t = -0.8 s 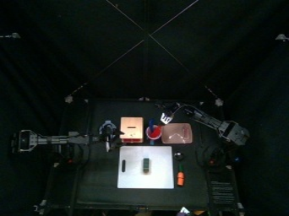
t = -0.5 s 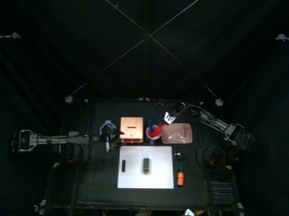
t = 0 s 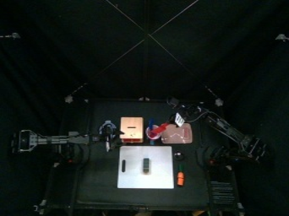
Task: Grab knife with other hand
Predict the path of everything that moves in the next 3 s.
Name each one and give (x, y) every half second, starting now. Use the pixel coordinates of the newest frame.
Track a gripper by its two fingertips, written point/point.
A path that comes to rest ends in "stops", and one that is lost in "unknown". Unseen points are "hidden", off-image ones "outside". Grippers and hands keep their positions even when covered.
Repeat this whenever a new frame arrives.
red plastic knife: (161, 128) (158, 135) (152, 142) (150, 144) (149, 147) (148, 149) (148, 151)
robot's left gripper: (124, 134)/(125, 144) (125, 134)/(126, 144) (131, 138)/(131, 148) (139, 141)/(138, 151) (141, 144)/(140, 153) (141, 146)/(140, 151) (140, 149)/(139, 152)
robot's right gripper: (167, 122)/(168, 120) (169, 131)/(170, 129) (164, 141)/(164, 139) (160, 144)/(160, 142) (159, 146)/(159, 143) (159, 147)/(159, 144) (159, 155)/(160, 152)

